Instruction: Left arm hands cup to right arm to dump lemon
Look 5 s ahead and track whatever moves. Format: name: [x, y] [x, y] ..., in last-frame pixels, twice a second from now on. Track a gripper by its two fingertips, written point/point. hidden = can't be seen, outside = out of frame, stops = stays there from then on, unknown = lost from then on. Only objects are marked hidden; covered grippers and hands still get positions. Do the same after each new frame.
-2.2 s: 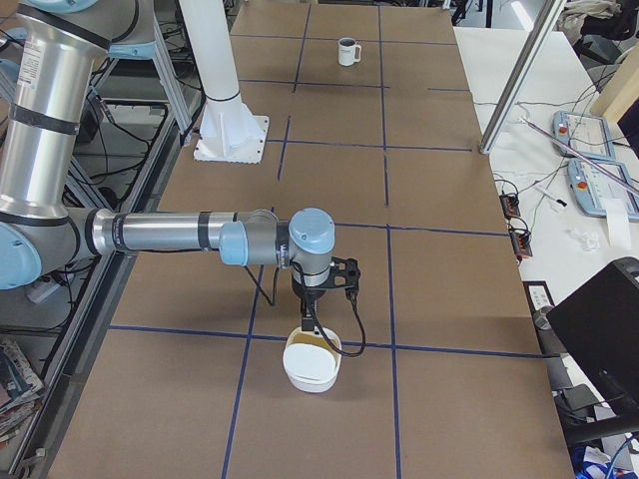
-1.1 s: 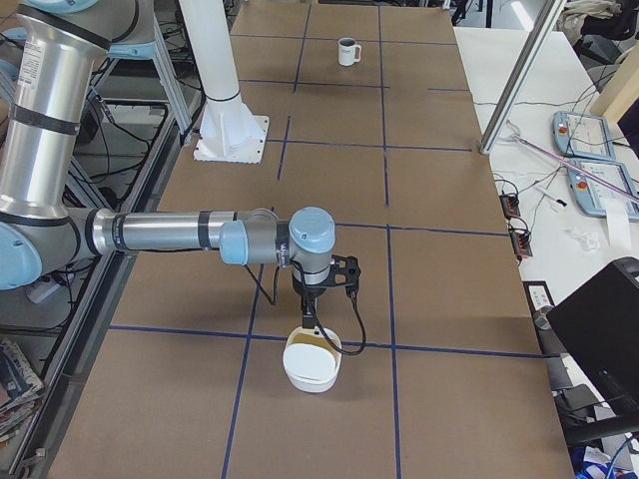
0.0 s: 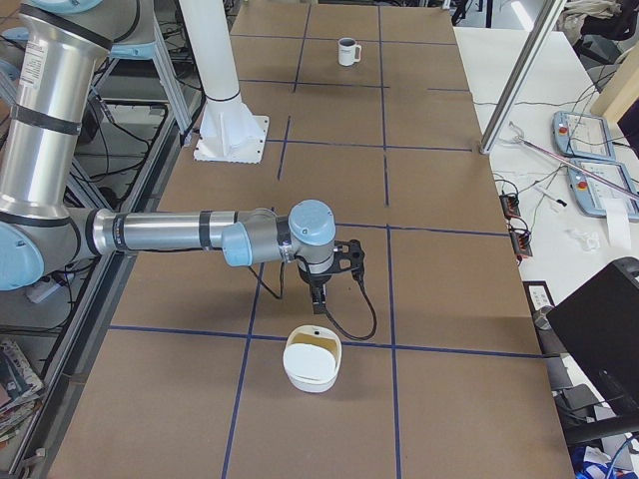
white mug: [348, 52] [348, 52] [348, 52] [348, 52] [351, 52] [359, 54] [375, 64] [392, 76] [403, 87] [397, 95] [391, 104]
robot's left gripper: outside [344, 11]/[341, 17] [346, 24]/[344, 32] [347, 36]/[346, 44] [346, 42]/[345, 47] [354, 44]/[354, 45] [377, 47]/[377, 47] [394, 64]/[394, 65] [400, 77]/[401, 78] [390, 92]/[391, 92] [382, 98]/[383, 99]
robot's right gripper: [317, 274]/[320, 307] [320, 260]/[328, 290] [325, 246]/[335, 275] [333, 233]/[345, 260] [342, 215]/[355, 240] [362, 179]/[377, 199] [367, 139]/[380, 155] [371, 117]/[383, 131] [373, 109]/[384, 125] [376, 106]/[386, 121] [375, 103]/[384, 117]

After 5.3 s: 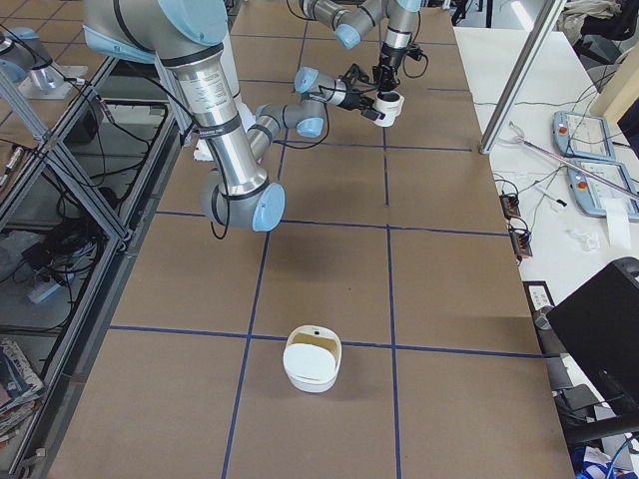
white mug: [387, 109] [384, 107] [381, 108] [379, 109] [375, 120] [368, 159] [361, 198] [353, 235] [344, 268] [335, 298] [332, 302]
yellow lemon: hidden hidden hidden hidden hidden hidden hidden [350, 237] [341, 266] [332, 292] hidden
robot's left gripper: [380, 99]/[381, 99] [377, 98]/[378, 98] [376, 95]/[376, 96] [373, 91]/[378, 94] [373, 71]/[387, 79] [373, 68]/[388, 76] stops
robot's right gripper: [374, 104]/[384, 117] [375, 105]/[385, 118] [375, 106]/[385, 118] [374, 108]/[384, 118] [372, 115]/[381, 125] [370, 149]/[379, 160] [364, 181]/[368, 199] [346, 251]/[346, 278] [338, 280]/[332, 312] [341, 275]/[332, 302] [342, 284]/[331, 299]

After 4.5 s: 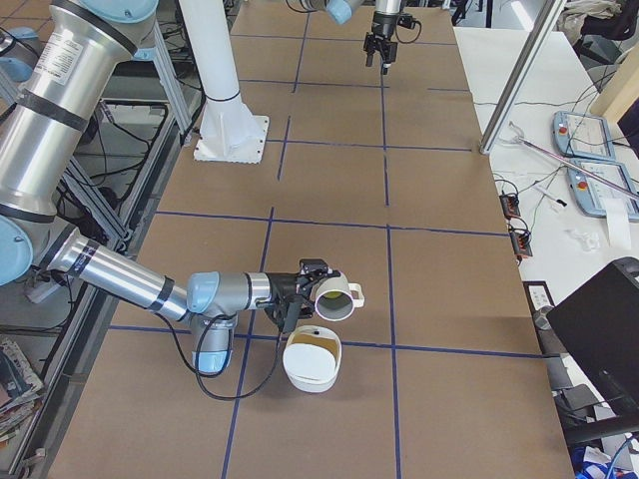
white mug: [335, 297] [332, 302] [328, 305] [324, 307] [326, 301] [333, 287] [361, 258] [389, 227] [387, 194] [385, 161] [383, 133]
yellow lemon: [332, 292] hidden hidden [313, 336] hidden hidden hidden hidden hidden hidden hidden
robot's right gripper: [341, 275]/[332, 302] [342, 283]/[332, 299] [337, 294]/[326, 296] [331, 302]/[321, 293] [334, 298]/[323, 287] [342, 279]/[331, 272] [375, 244]/[362, 252] [393, 210]/[384, 232] [398, 187]/[397, 213] [390, 159]/[393, 181] [376, 128]/[381, 144]

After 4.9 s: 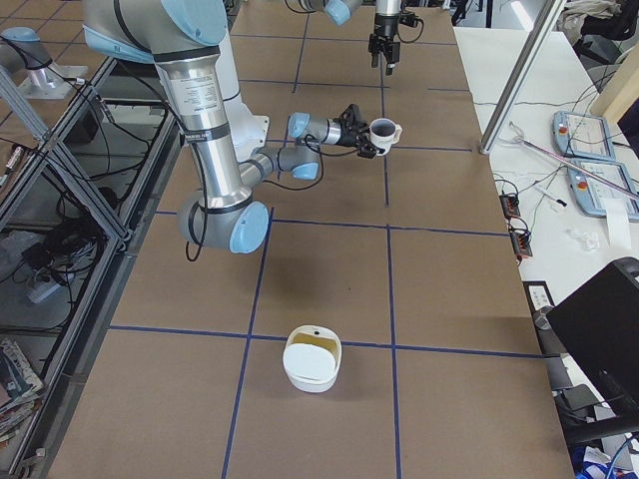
white mug: [383, 136] [380, 126] [377, 116] [374, 106] [375, 104] [375, 102] [377, 95] [382, 75] [376, 61] [367, 50] [357, 45]
robot's left gripper: [377, 67]/[390, 74] [378, 73]/[390, 81] [372, 81]/[383, 90] [369, 86]/[378, 94] [372, 90]/[373, 91] [371, 89]/[372, 89] [370, 84]/[371, 84] [379, 60]/[379, 60] [375, 41]/[375, 41] [367, 33]/[367, 33] [350, 32]/[350, 32]
robot's right gripper: [380, 135]/[385, 152] [369, 115]/[376, 127] [369, 109]/[375, 120] [372, 109]/[378, 119] [373, 108]/[379, 118] [372, 103]/[379, 115] [371, 111]/[377, 122] [368, 119]/[375, 130] [380, 138]/[387, 149] [403, 155]/[412, 172] [400, 191]/[408, 213]

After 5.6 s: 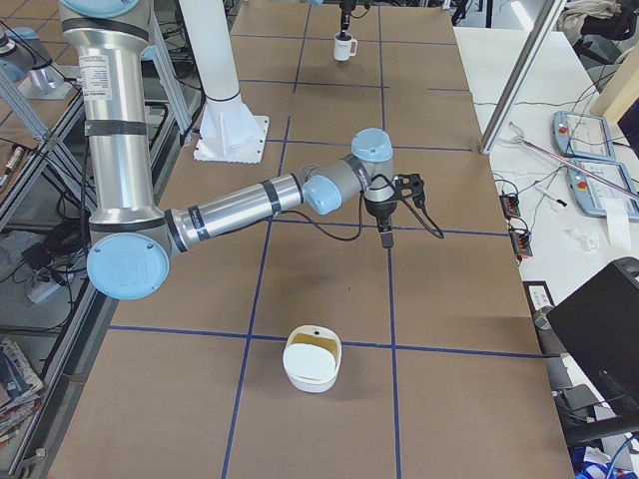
robot's left gripper: [341, 36]/[341, 36] [348, 39]/[348, 40] [350, 41]/[350, 42] [350, 39]/[350, 43] [354, 25]/[354, 32] [356, 3]/[356, 10] outside outside stops
robot's right gripper: [383, 220]/[388, 246] [374, 223]/[375, 252] [363, 216]/[365, 245] [362, 216]/[364, 245] [348, 235]/[350, 264] [321, 263]/[321, 294] [315, 267]/[311, 300] [315, 268]/[311, 301] [316, 268]/[312, 301] [315, 269]/[312, 302] [311, 277]/[309, 310]

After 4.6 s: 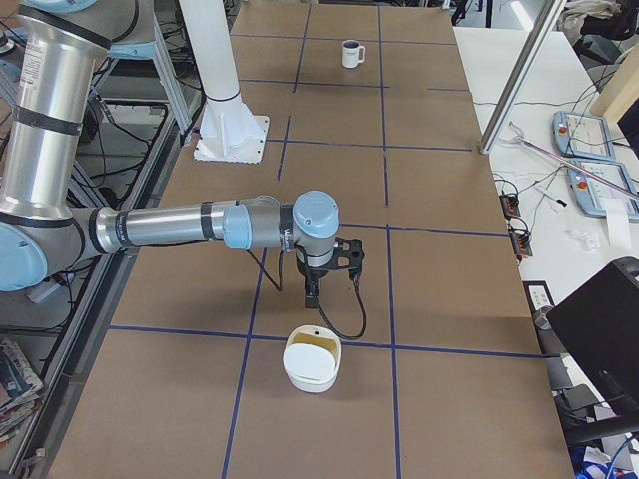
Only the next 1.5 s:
robot's right gripper: [314, 270]/[312, 303] [311, 279]/[309, 312] [310, 284]/[308, 317] [308, 285]/[307, 318]

